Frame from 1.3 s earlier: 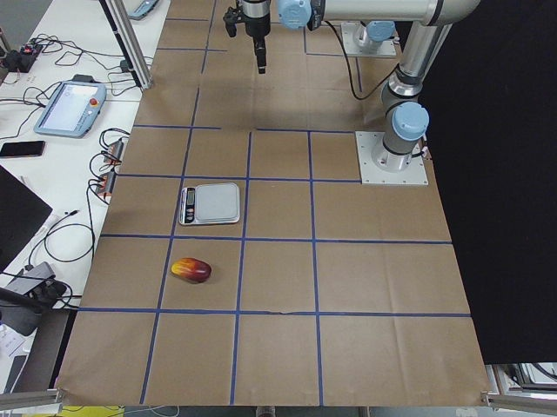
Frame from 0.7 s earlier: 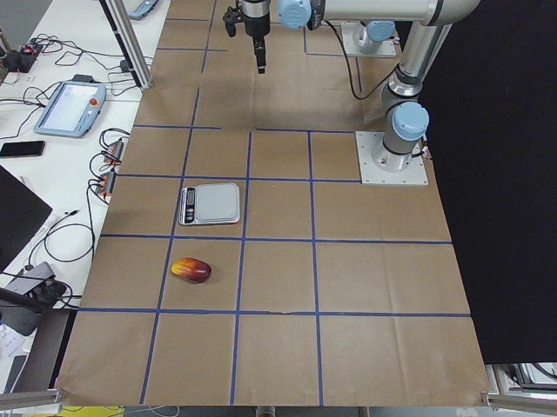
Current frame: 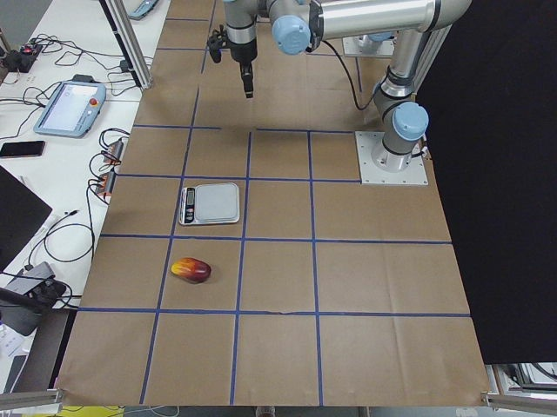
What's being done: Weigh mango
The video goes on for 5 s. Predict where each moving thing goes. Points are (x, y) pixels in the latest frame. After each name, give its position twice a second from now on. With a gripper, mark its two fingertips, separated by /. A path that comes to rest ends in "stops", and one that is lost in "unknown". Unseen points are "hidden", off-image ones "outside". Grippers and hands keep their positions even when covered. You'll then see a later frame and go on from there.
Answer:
red-yellow mango: (191, 270) (191, 270) (191, 270) (191, 270) (191, 270) (189, 269) (188, 268) (186, 267) (186, 264) (187, 239) (187, 199)
robot gripper: (249, 97)/(251, 83) (225, 178)/(227, 161) (212, 219)/(215, 199) (201, 253)/(204, 232) (190, 285)/(194, 262) (188, 283)/(192, 262) (186, 281)/(189, 261) (184, 280)/(187, 261) (183, 277)/(187, 258) (183, 252)/(187, 233) (184, 210)/(187, 193)

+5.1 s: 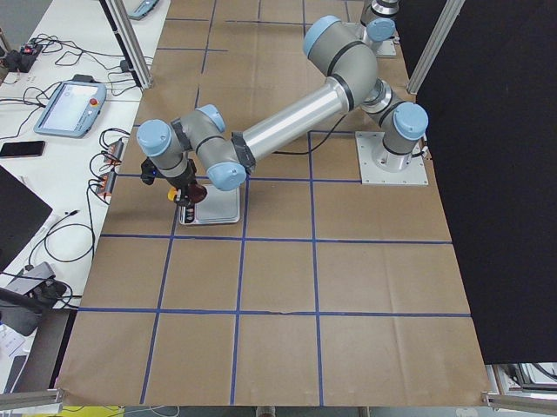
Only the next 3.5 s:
red-yellow mango: (187, 194) (197, 196) (207, 199) stops
robot gripper: (184, 205)/(187, 188) (195, 208)/(198, 190) (207, 209)/(209, 192) (214, 185)/(217, 168) (224, 158)/(225, 141) (252, 95)/(252, 80) (261, 76)/(262, 63) (263, 73)/(264, 60)

